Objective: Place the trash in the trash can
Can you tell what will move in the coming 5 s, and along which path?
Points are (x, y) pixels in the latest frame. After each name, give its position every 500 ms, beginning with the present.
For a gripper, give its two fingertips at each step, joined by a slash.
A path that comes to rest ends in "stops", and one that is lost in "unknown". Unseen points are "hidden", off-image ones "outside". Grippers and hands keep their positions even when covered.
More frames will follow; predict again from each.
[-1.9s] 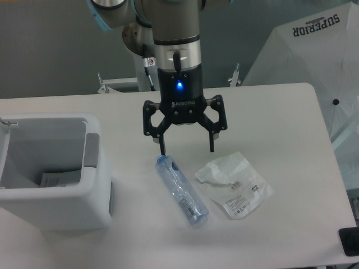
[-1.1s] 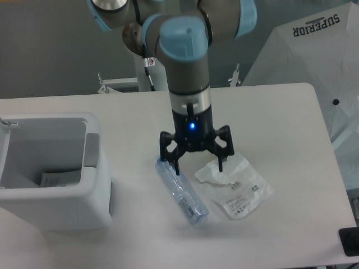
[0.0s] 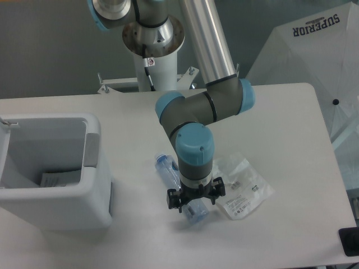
clear plastic bottle: (182, 190) (182, 190) (182, 190) (182, 190) (182, 190) (181, 190) (181, 191) (192, 197) (205, 204) (186, 196) (126, 163)
gripper: (212, 202)/(182, 209) (216, 209)/(186, 218) (216, 210)/(187, 220) (212, 212)/(184, 222) (211, 213)/(185, 222) (209, 213)/(186, 221) (205, 214)/(185, 220) (206, 212)/(185, 219) (247, 225)/(220, 237) (221, 222)/(181, 230) (154, 186)/(105, 188)

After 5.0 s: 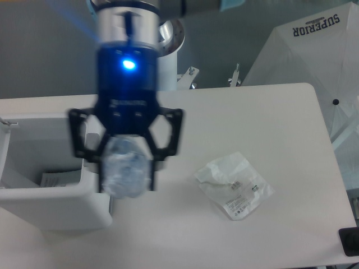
clear plastic bottle: (126, 163) (40, 167) (43, 167) (45, 175) (45, 182) stops
gripper: (154, 186)/(105, 188) (49, 200)/(2, 195) (26, 200)/outside (44, 187)/outside (204, 164)/(158, 173) (228, 160)/(195, 155) (230, 164)/(202, 156) (223, 165)/(196, 157) (221, 166)/(196, 158) (225, 174)/(200, 165) (217, 171)/(213, 170)

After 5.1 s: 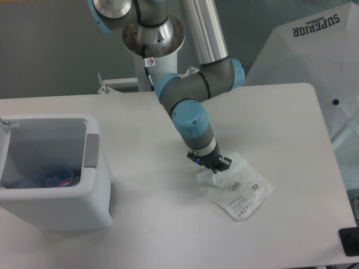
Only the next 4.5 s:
white plastic wrapper: (236, 186) (225, 186) (202, 181) (145, 160) (70, 131) (48, 124) (26, 118) (25, 133) (42, 154) (54, 162)
gripper: (216, 171)/(214, 170) (225, 167)/(225, 167) (215, 149)/(215, 149) (162, 123)/(162, 123) (91, 91)/(91, 91) (49, 86)/(49, 86) (38, 85)/(38, 85) (39, 104)/(39, 104) (57, 126)/(33, 105) (108, 130)/(72, 105)

